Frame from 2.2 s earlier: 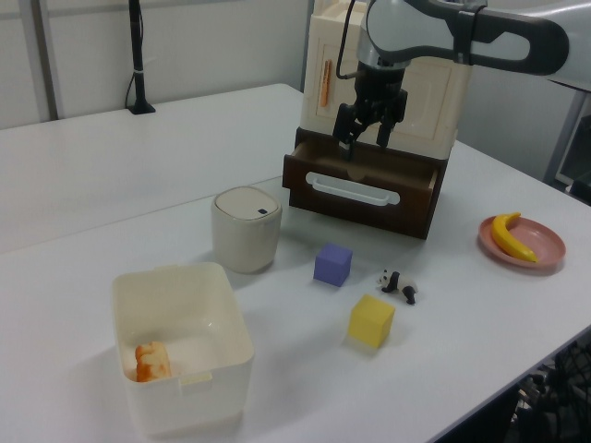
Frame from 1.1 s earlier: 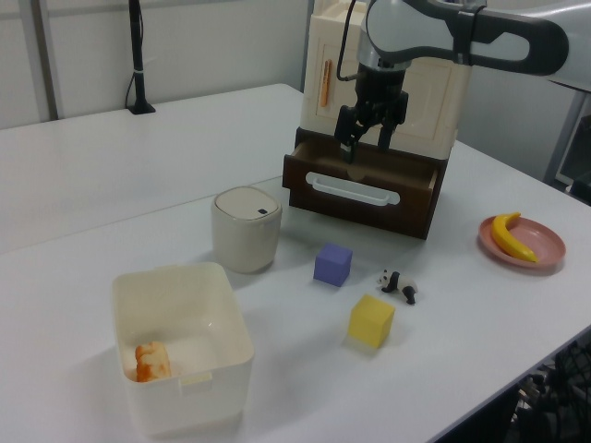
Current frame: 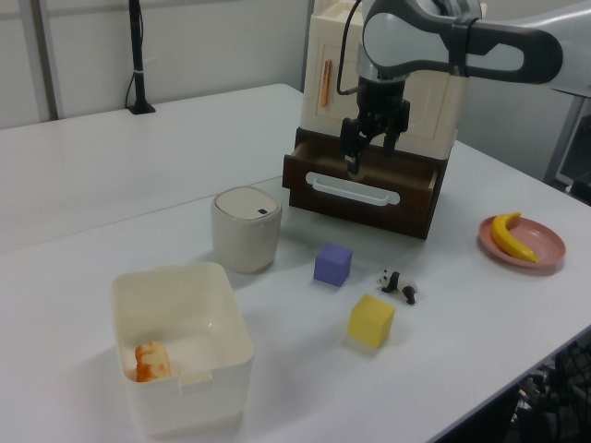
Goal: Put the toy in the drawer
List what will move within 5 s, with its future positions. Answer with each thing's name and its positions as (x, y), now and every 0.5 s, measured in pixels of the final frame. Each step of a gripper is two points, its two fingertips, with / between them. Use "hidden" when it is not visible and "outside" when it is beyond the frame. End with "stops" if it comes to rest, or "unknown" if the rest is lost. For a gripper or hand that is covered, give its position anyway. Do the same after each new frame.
gripper: (387, 156)/(355, 171) (383, 162)/(352, 178) (381, 193)/(352, 214) (380, 205)/(351, 227) (399, 217)/(370, 242) (438, 232)/(409, 255) (427, 255)/(402, 278) (424, 255)/(403, 281) (423, 267)/(405, 294) stops

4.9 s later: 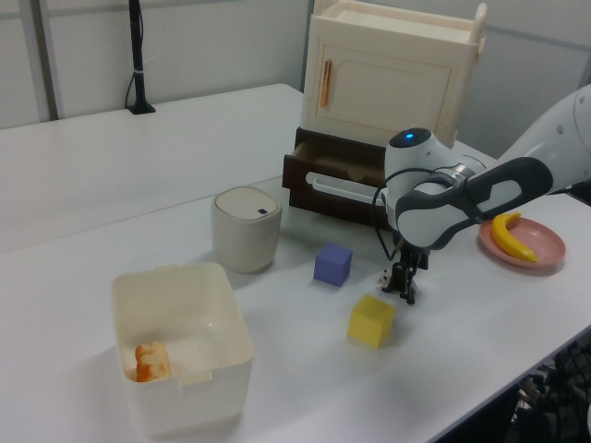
black and white panda toy: (398, 286) (398, 286) (398, 286) (398, 286) (398, 286) (397, 286) (396, 286) (387, 288) (380, 246) (374, 177) (400, 161)
gripper: (423, 269)/(407, 297) (425, 267)/(408, 294) (423, 266)/(410, 295) (422, 266)/(410, 295) (413, 263)/(396, 291) (410, 273)/(397, 295) (405, 280)/(399, 291) (396, 283)/(389, 294) (394, 245)/(385, 256) (385, 172)/(373, 182) (412, 156)/(399, 164)

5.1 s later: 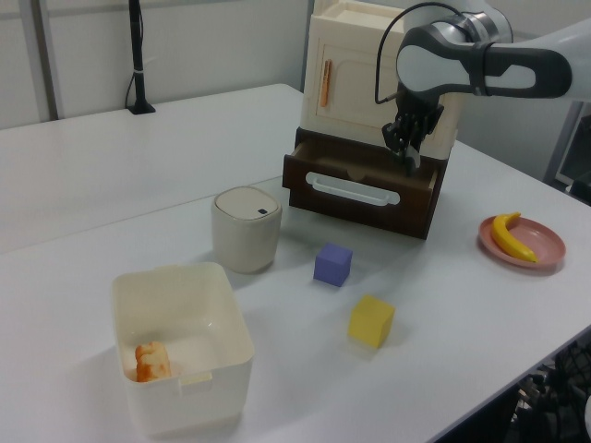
black and white panda toy: (405, 157) (413, 152) (404, 159) (388, 166) (365, 177) stops
gripper: (414, 154)/(401, 162) (422, 151)/(409, 157) (411, 157)/(399, 163) (398, 158)/(385, 166) (396, 151)/(371, 166) (389, 154)/(363, 170) (389, 146)/(358, 163) (399, 145)/(363, 160) (408, 138)/(369, 152) (420, 135)/(380, 141) (417, 130)/(376, 135)

